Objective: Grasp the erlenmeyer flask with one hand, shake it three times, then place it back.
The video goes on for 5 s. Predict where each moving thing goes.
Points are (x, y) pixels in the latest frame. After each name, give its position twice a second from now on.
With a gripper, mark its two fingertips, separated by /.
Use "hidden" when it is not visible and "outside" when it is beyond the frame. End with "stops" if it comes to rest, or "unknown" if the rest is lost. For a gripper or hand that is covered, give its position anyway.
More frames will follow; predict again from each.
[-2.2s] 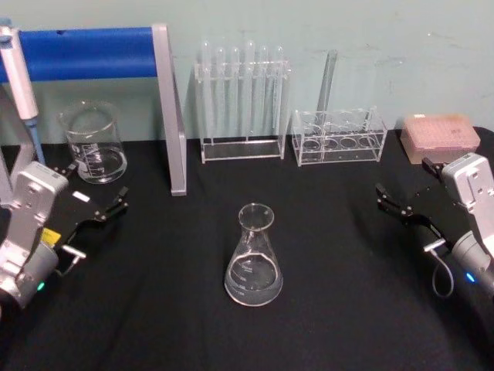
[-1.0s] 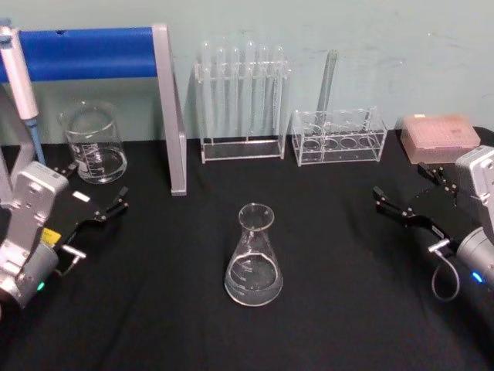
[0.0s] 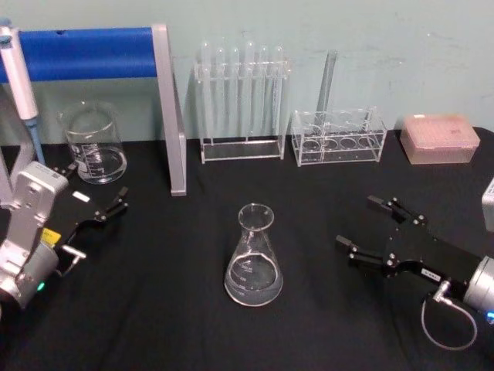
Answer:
robot's right gripper: (341, 241)/(372, 203) (309, 254)/(333, 211) (278, 256)/(299, 213) (255, 251)/(276, 209) (247, 249)/(267, 208) (243, 251)/(262, 210) (243, 252)/(263, 211) (243, 252)/(263, 211) (245, 246)/(260, 215) (248, 239)/(257, 221) (248, 239)/(257, 221)

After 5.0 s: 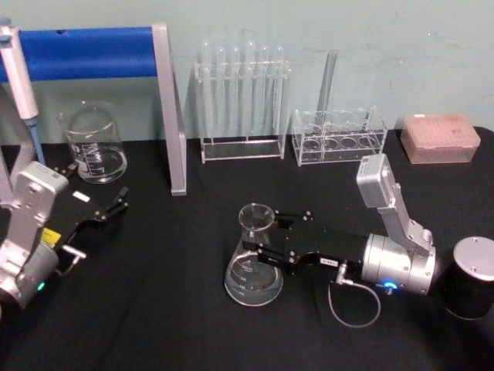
glass erlenmeyer flask: (254, 258) (259, 240) (306, 176) (356, 154) (348, 160) (338, 162) (346, 158) (354, 154) (341, 158) (315, 167) (289, 175)
robot's right gripper: (248, 239)/(257, 221) (255, 219)/(265, 201) (308, 147)/(325, 134) (367, 124)/(389, 115) (361, 130)/(382, 120) (281, 161)/(298, 145) (253, 173)/(269, 155) (322, 135)/(341, 124) (404, 121)/(427, 114) (381, 125)/(402, 117) (292, 151)/(309, 137)

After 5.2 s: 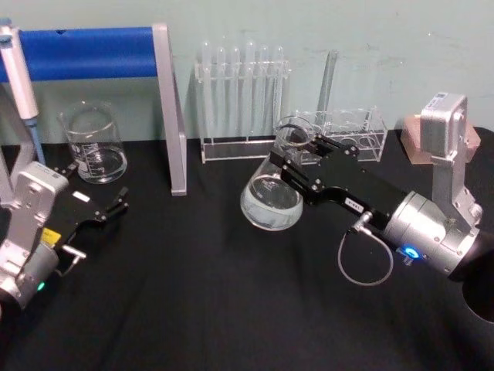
glass erlenmeyer flask: (279, 179) (313, 162) (375, 149) (386, 149) (319, 167) (279, 178) (349, 163) (419, 149) (391, 152) (329, 166) (300, 174)
robot's right gripper: (279, 153)/(296, 138) (315, 135)/(333, 123) (406, 116)/(428, 108) (400, 117)/(422, 109) (306, 143)/(324, 130) (264, 154)/(280, 139) (327, 128)/(346, 117) (431, 117)/(454, 111) (410, 122)/(432, 115) (317, 143)/(335, 132) (296, 149)/(313, 137)

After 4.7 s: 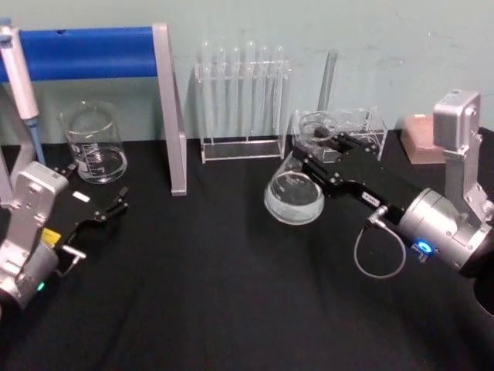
glass erlenmeyer flask: (301, 173) (300, 175) (298, 178) (297, 189) (294, 202) (290, 214) (287, 224) (285, 233) (283, 237) stops
robot's right gripper: (300, 149)/(318, 136) (297, 149)/(314, 137) (298, 151)/(315, 139) (295, 164)/(312, 150) (291, 180)/(307, 166) (288, 192)/(302, 178) (285, 203)/(298, 188) (281, 212)/(294, 197) (279, 217)/(292, 201) (279, 219)/(292, 204) (279, 221)/(292, 206)

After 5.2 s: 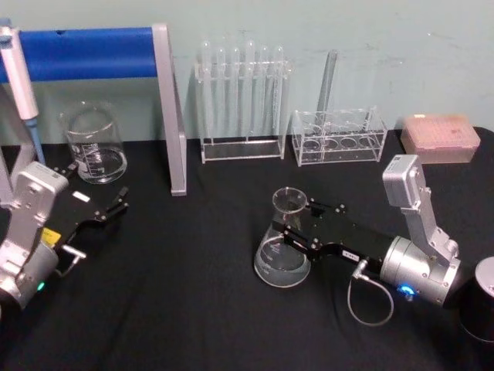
robot's right gripper: (279, 221)/(292, 206) (279, 221)/(293, 205) (273, 230)/(299, 198) (272, 231)/(301, 197) (274, 233)/(302, 199) (295, 242)/(323, 207) (340, 201)/(377, 174) (365, 165)/(411, 152) (364, 176)/(410, 165) (367, 188)/(411, 178) (364, 189)/(408, 178)

